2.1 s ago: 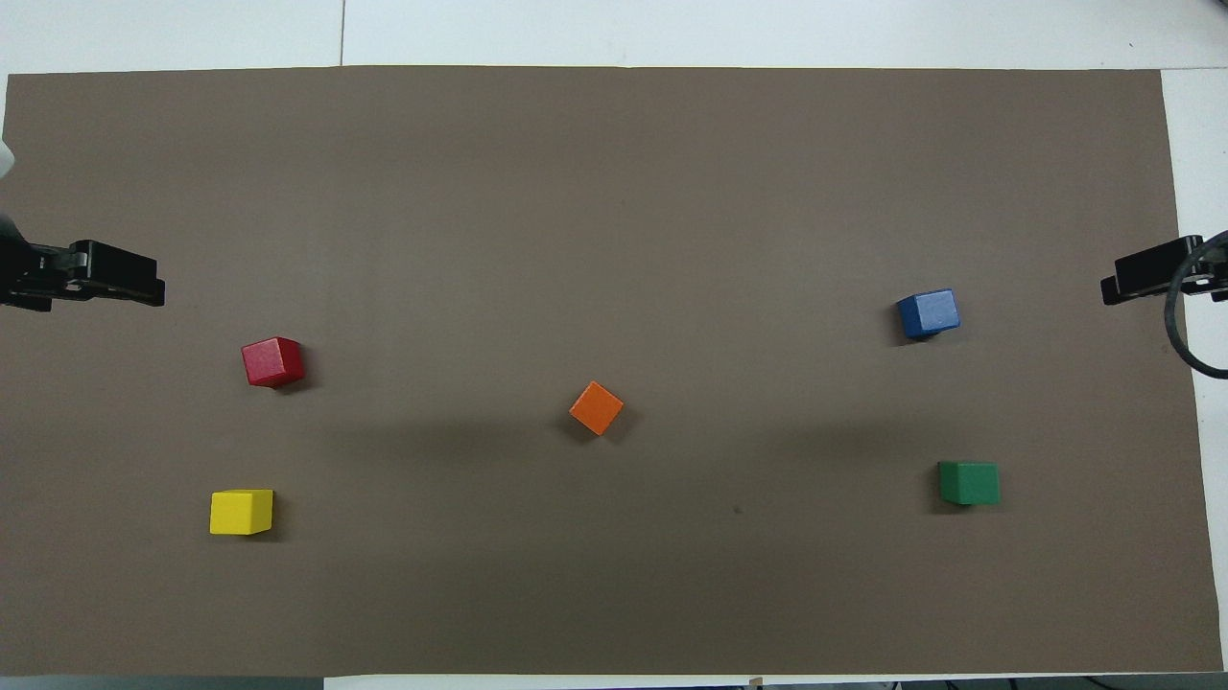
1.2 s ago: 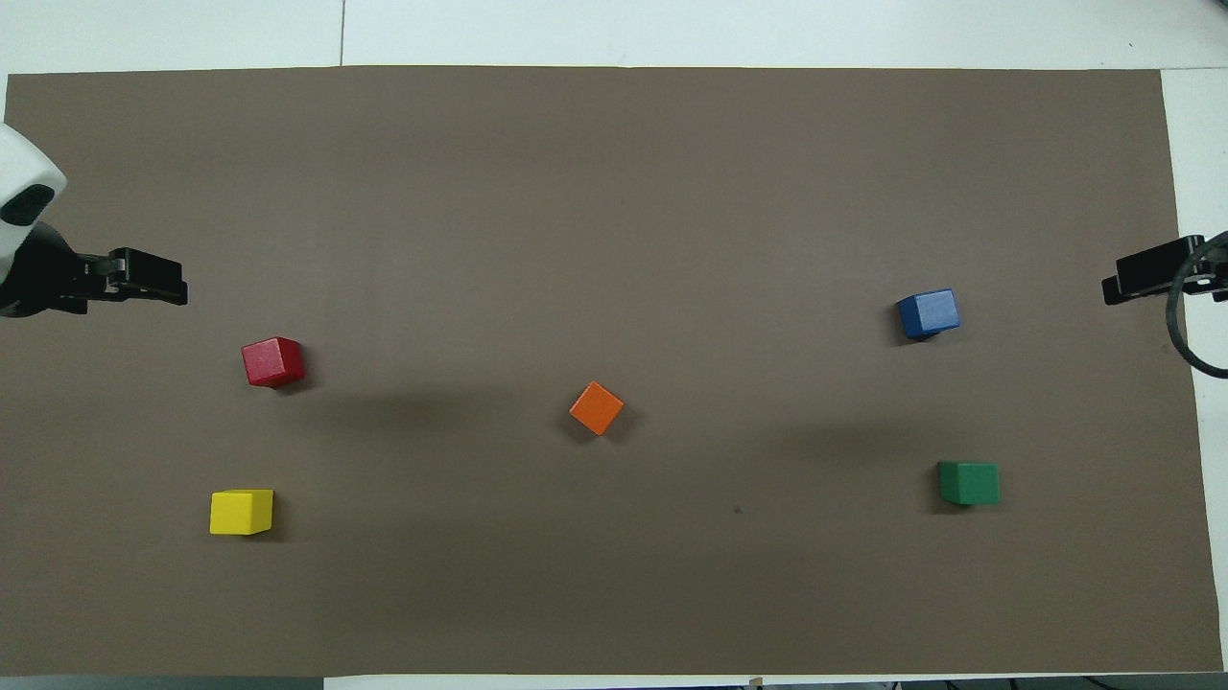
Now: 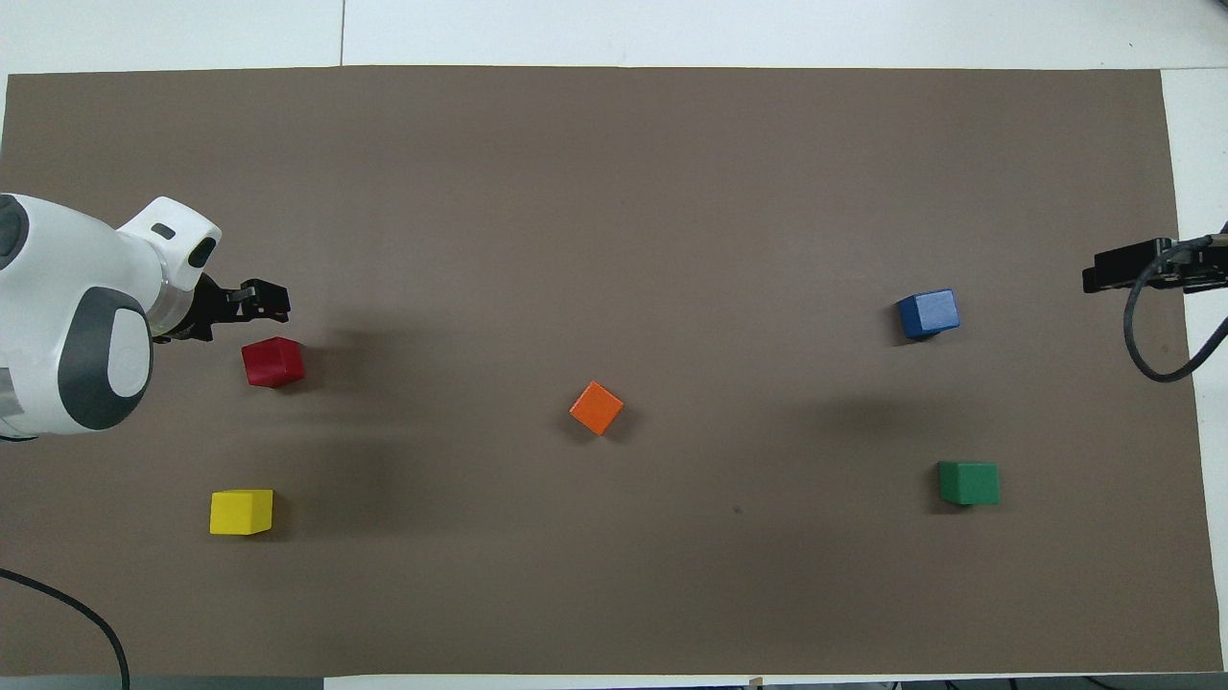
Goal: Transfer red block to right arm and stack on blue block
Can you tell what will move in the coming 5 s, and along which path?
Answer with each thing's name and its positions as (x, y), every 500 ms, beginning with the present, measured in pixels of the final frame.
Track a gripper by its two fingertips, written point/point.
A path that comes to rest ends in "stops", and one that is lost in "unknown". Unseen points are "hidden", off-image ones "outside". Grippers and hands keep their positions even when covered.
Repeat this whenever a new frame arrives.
red block: (272, 362) (272, 362) (272, 362) (280, 361) (278, 334) (325, 297) (497, 273) (597, 283) (645, 293) (685, 311) (705, 316)
robot's left gripper: (278, 310)/(208, 329) (289, 323)/(223, 347) (292, 326)/(226, 351) (296, 339)/(253, 355) (285, 304)/(250, 325) (377, 255)/(351, 293) (486, 222)/(475, 274) (584, 243)/(588, 297) (625, 255)/(641, 304) (684, 288)/(695, 338) (701, 282)/(714, 332)
robot's right gripper: (1185, 282)/(1090, 282) (1149, 281)/(1059, 285) (1077, 285)/(1002, 281) (966, 270)/(937, 257) (860, 303)/(876, 285) (816, 281)/(856, 267) (772, 279)/(810, 265) (745, 306)/(778, 290) (736, 326)/(771, 309) (725, 333)/(757, 316) (715, 334)/(743, 317)

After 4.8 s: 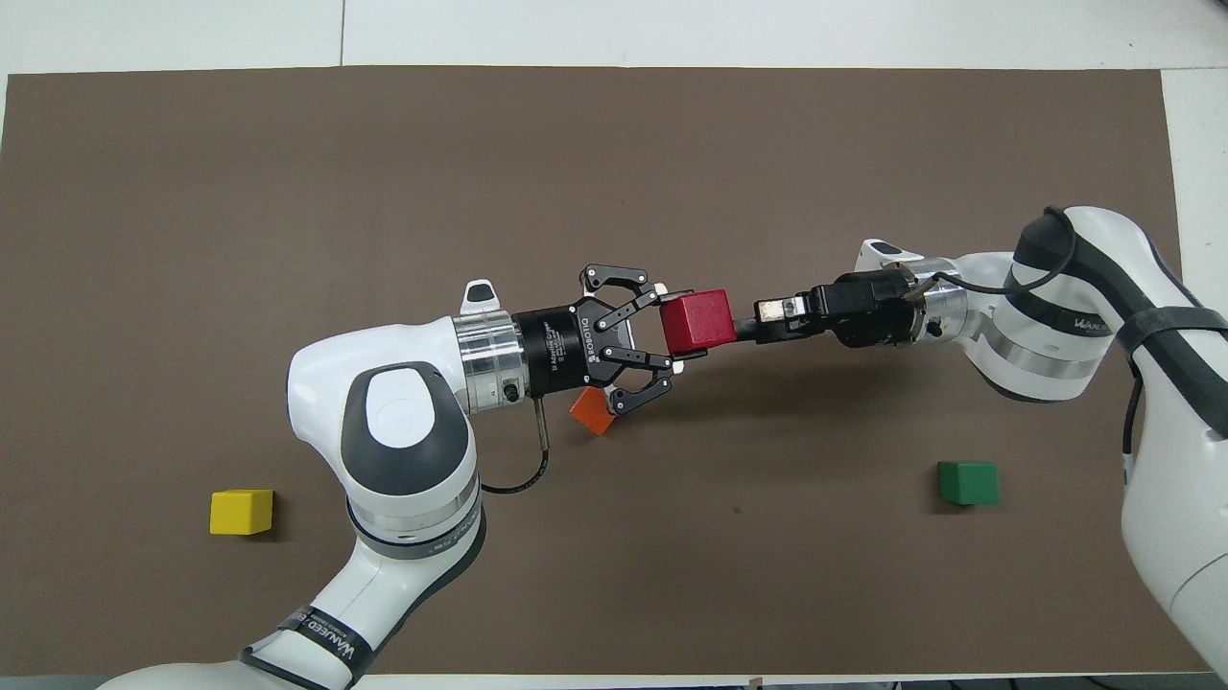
red block: (698, 320) (712, 312) (719, 307) (719, 309) (717, 315) (716, 321) (718, 322) (719, 322) (733, 303) (845, 270) (941, 261)
robot's left gripper: (690, 288)/(702, 338) (708, 281)/(721, 330) (710, 276)/(723, 325) (710, 283)/(721, 332) (707, 289)/(718, 337) (708, 290)/(719, 338) (694, 265)/(712, 339) (648, 224)/(673, 312) (526, 224)/(525, 315) (378, 241)/(339, 316) (249, 302)/(167, 321)
robot's right gripper: (725, 331)/(755, 314) (706, 337)/(731, 320) (704, 336)/(727, 320) (701, 337)/(720, 324) (699, 339)/(713, 329) (699, 341)/(713, 331) (701, 340)/(714, 329) (703, 342)/(716, 331) (723, 313)/(729, 302) (844, 277)/(821, 262) (988, 275)/(944, 272)

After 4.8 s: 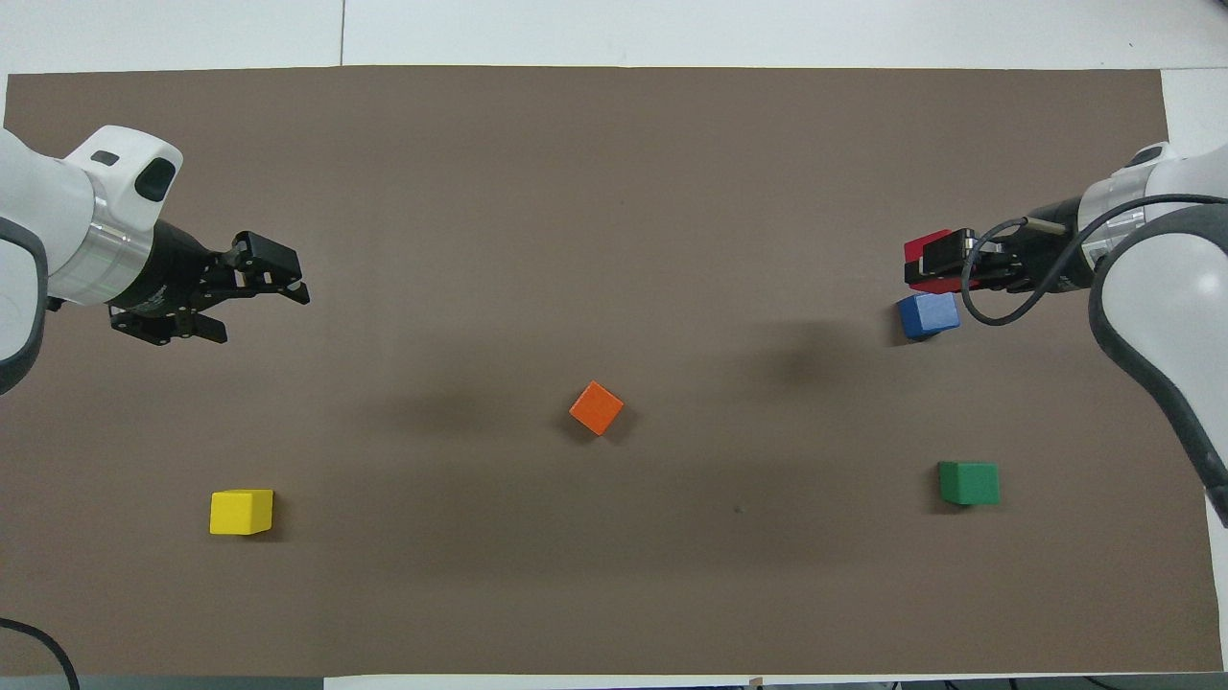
red block: (933, 261) (956, 262) (974, 272) (971, 294) (953, 305) (959, 304) (959, 301) (953, 301) stops
robot's left gripper: (298, 290)/(223, 327) (180, 316)/(95, 315) (125, 323)/(28, 322) (117, 319)/(15, 326) (90, 306)/outside (100, 324)/outside (102, 327)/outside (115, 325)/(8, 332) (139, 331)/(33, 335) stops
robot's right gripper: (941, 282)/(903, 273) (1002, 258)/(955, 261) (1000, 282)/(954, 290) (988, 304)/(941, 305) (974, 315)/(928, 316) (989, 313)/(943, 317) (987, 309)/(941, 313) (981, 309)/(936, 314) stops

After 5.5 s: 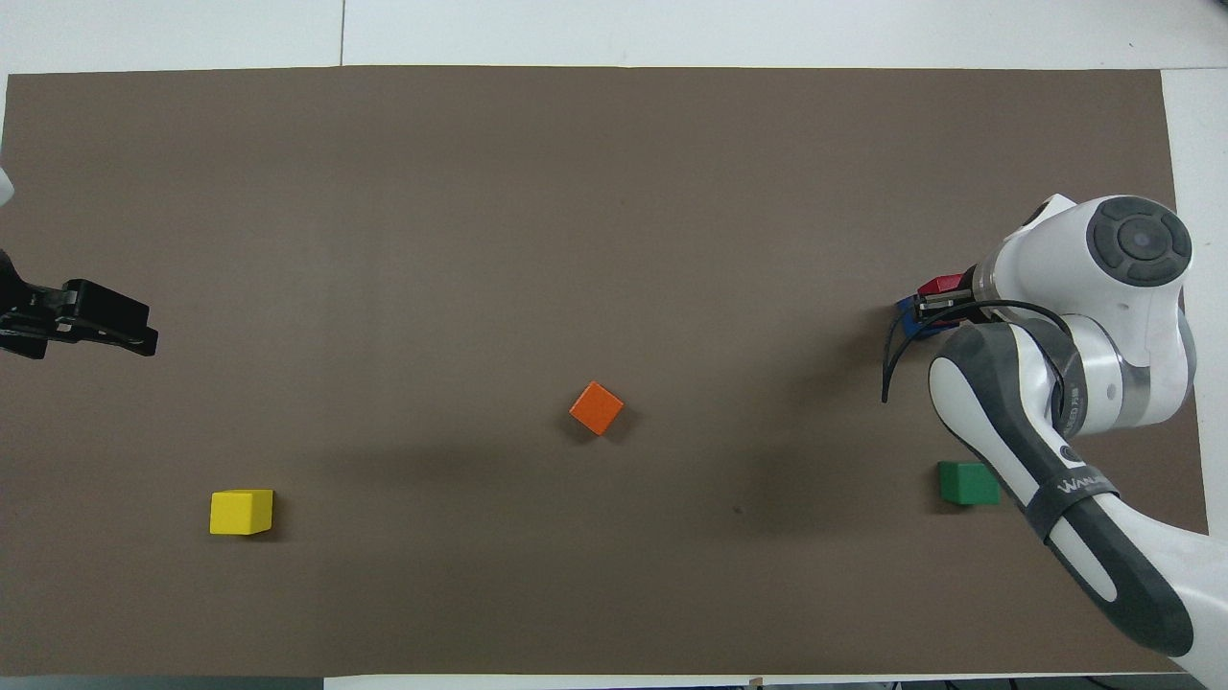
robot's left gripper: (140, 340)/(34, 344) (140, 342)/(35, 346) (140, 353)/(35, 357) (140, 372)/(34, 377) stops
robot's right gripper: (974, 306)/(929, 311) (974, 306)/(929, 311) (973, 306)/(927, 311) (988, 304)/(917, 312) (985, 287)/(910, 295) (1019, 269)/(936, 274) (1096, 298)/(998, 301) (1184, 338)/(1079, 347) outside/(1123, 329) outside/(1156, 322) outside/(1156, 321)

